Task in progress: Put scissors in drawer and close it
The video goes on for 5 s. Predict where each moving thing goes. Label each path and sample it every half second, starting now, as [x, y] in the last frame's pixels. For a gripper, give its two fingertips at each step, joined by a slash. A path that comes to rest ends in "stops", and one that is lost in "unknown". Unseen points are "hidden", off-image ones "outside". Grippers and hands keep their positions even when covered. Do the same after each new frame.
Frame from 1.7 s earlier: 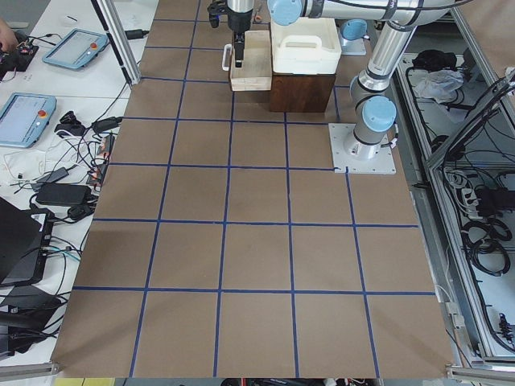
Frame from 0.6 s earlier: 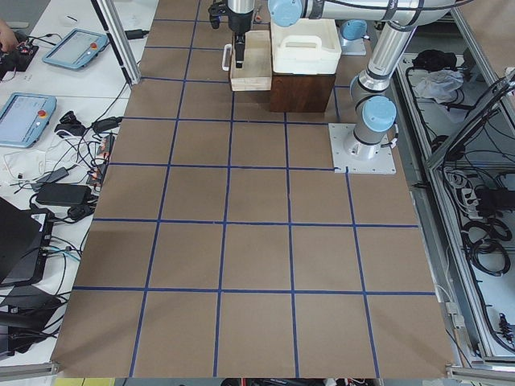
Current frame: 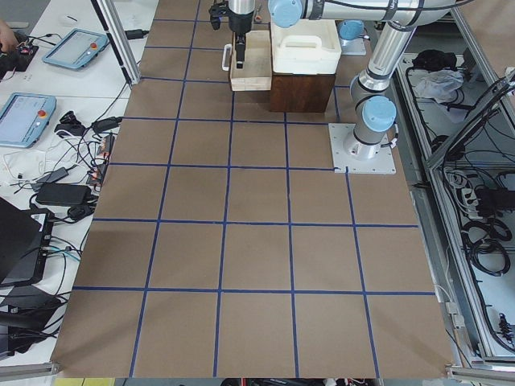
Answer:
right gripper: outside outside outside [253, 2]/[262, 4] [253, 6]/[263, 8] [254, 9]/[263, 10] [255, 10]/[262, 12] [256, 12]/[261, 13] [257, 12]/[261, 13] [257, 12]/[261, 13] outside

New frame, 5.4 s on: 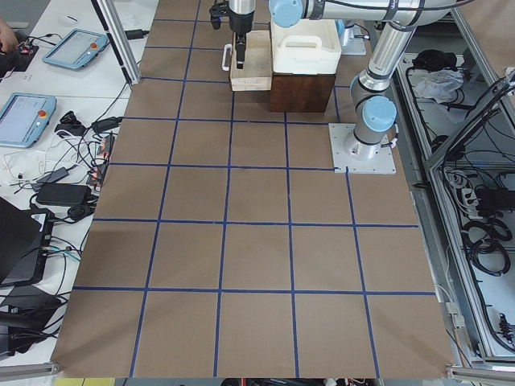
orange-handled scissors: hidden hidden hidden hidden hidden hidden [250, 51] [250, 55] [250, 60] [251, 64] [251, 66]
right gripper: outside outside outside outside [245, 12]/[249, 12] [246, 29]/[250, 29] [247, 48]/[251, 48] [247, 53]/[251, 53] [247, 57]/[251, 57] [241, 56]/[256, 56] [237, 51]/[256, 51]

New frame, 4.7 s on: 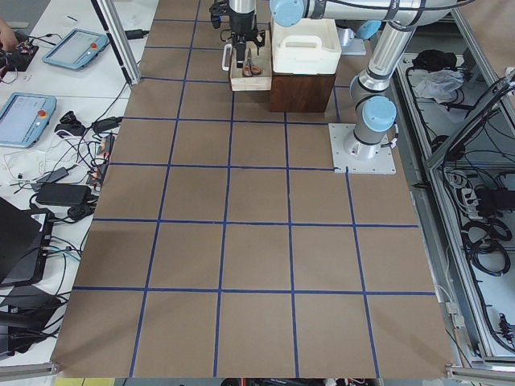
left gripper: [240, 68]/[241, 64] [240, 69]/[240, 64] [239, 69]/[240, 64] [239, 69]/[240, 64] [228, 70]/[229, 65] [219, 71]/[220, 66] [213, 72]/[214, 67] [212, 73]/[212, 68] [216, 74]/[216, 70] [219, 76]/[219, 71] [222, 75]/[222, 70]

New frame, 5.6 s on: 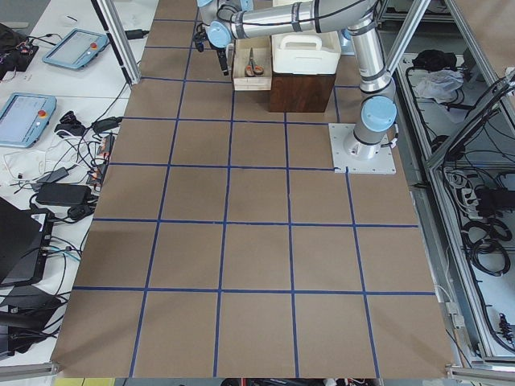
orange-handled scissors: [253, 66] [257, 66] [259, 66] [260, 66] [262, 66] [266, 66] [269, 66] [271, 66] hidden hidden hidden
wooden drawer with white handle: [253, 61] [258, 61] [260, 61] [262, 61] [264, 61] [267, 61] [271, 61] [276, 61] [280, 61] [285, 61] [288, 61]
left gripper: [226, 75]/[226, 70] [231, 75]/[231, 70] [234, 74]/[234, 69] [236, 74]/[236, 69] [238, 73]/[238, 68] [242, 73]/[242, 68] [246, 73]/[246, 68] [251, 73]/[250, 68] [255, 74]/[255, 69] [260, 74]/[260, 69] [263, 74]/[263, 69]

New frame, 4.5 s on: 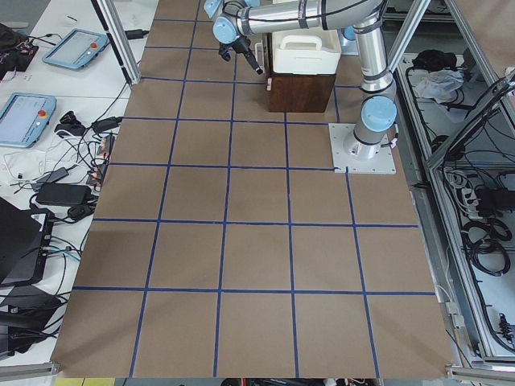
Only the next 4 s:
left gripper: [261, 74]/[260, 69] [264, 74]/[264, 69] [263, 73]/[263, 68] [261, 72]/[261, 67] [249, 70]/[249, 65] [223, 67]/[222, 62] [225, 67]/[225, 62] [228, 67]/[228, 62] [229, 67]/[230, 62]

